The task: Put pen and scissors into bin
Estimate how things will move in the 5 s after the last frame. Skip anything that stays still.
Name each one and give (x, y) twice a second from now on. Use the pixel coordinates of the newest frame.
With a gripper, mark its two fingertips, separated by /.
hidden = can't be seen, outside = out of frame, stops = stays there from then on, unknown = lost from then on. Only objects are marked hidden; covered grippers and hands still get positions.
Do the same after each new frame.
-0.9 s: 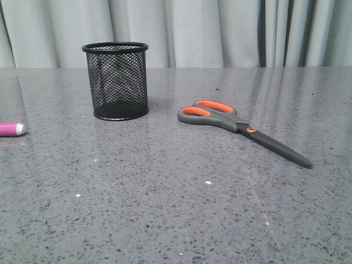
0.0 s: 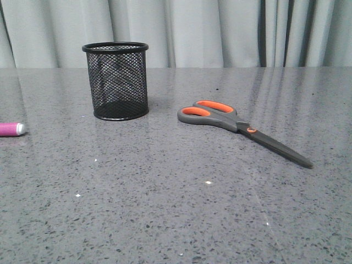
pink pen: (12, 129) (12, 129) (11, 129) (11, 129) (11, 129) (11, 129) (11, 129) (11, 128) (13, 120) (15, 112) hidden
black robot gripper: outside outside outside outside outside outside outside (6, 111)/(3, 106) (17, 113)/(14, 107) (28, 115)/(24, 108) outside

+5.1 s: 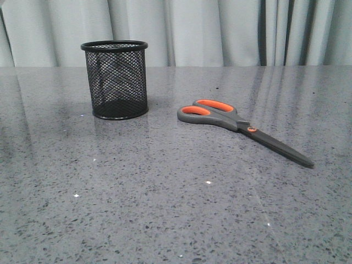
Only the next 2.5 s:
pink pen: hidden hidden (114, 25) (120, 35) (122, 53) (119, 70)

